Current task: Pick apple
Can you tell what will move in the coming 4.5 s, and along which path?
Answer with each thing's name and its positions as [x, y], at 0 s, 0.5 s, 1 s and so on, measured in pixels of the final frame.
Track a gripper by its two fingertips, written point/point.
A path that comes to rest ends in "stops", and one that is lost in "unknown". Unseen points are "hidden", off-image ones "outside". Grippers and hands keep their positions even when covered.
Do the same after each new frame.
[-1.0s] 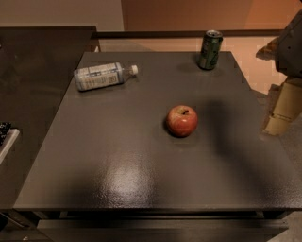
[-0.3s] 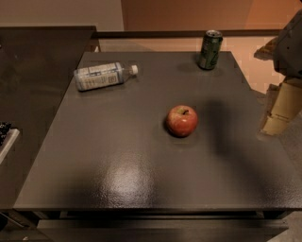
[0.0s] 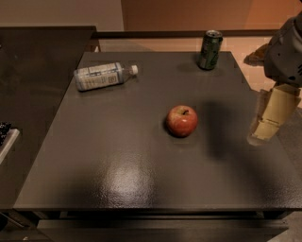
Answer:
red apple: [182, 121] [182, 121] [182, 121] [182, 121] [182, 121] [182, 121] [182, 121] [182, 120] [182, 118] [180, 107]
robot gripper: [253, 143]/[245, 62] [233, 148]/[223, 69] [215, 150]/[204, 74] [204, 151]/[195, 79] [197, 150]/[190, 82] [192, 149]/[187, 85] [187, 147]/[183, 91] [183, 142]/[179, 99] [179, 134]/[176, 104] [177, 125]/[174, 94]

